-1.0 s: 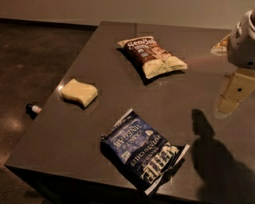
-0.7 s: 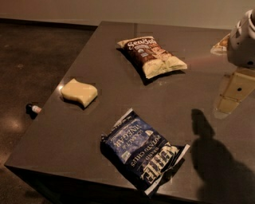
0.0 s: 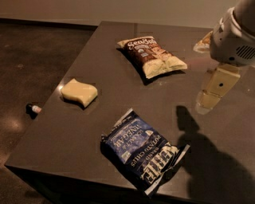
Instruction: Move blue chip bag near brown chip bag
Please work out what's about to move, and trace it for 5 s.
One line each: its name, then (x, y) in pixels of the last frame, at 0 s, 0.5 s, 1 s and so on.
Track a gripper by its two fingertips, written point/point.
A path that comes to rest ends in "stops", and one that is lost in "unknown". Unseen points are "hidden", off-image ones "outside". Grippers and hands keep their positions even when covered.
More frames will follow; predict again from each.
blue chip bag: (143, 151) (143, 151) (143, 151) (143, 151) (143, 151) (143, 151) (143, 151) (143, 151) (143, 151) (143, 149) (142, 142)
robot gripper: (201, 112)/(195, 49) (180, 109)/(173, 50) (162, 109)/(154, 50) (152, 113)/(147, 57) (142, 123)/(140, 69) (133, 134)/(134, 79) (130, 142)/(133, 85) (126, 150)/(133, 90) (126, 154)/(134, 94) (130, 151)/(135, 105) (132, 143)/(133, 120)

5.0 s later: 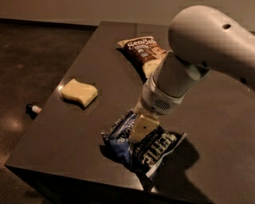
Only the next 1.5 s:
blue chip bag: (142, 142) (147, 112) (152, 90) (155, 77)
robot gripper: (132, 143)/(133, 120) (142, 106)/(143, 96) (148, 84)/(149, 74) (152, 70)/(153, 61)

